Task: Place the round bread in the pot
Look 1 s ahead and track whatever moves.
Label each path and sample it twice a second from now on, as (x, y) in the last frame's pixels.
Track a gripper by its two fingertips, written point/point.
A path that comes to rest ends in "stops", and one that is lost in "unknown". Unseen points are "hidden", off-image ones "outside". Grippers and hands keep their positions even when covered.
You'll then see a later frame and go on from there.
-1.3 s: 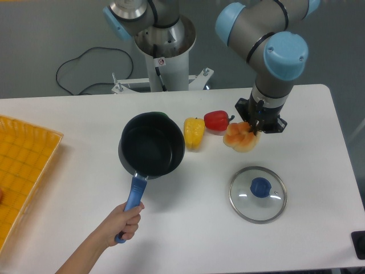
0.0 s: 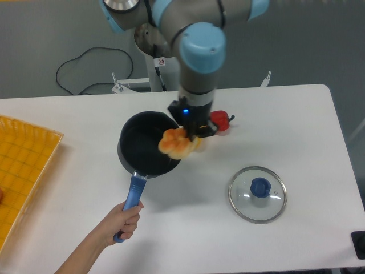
round bread: (177, 144) (170, 150) (174, 159)
robot gripper: (192, 140)/(186, 136) (183, 146)/(164, 136) (182, 149)/(152, 134)

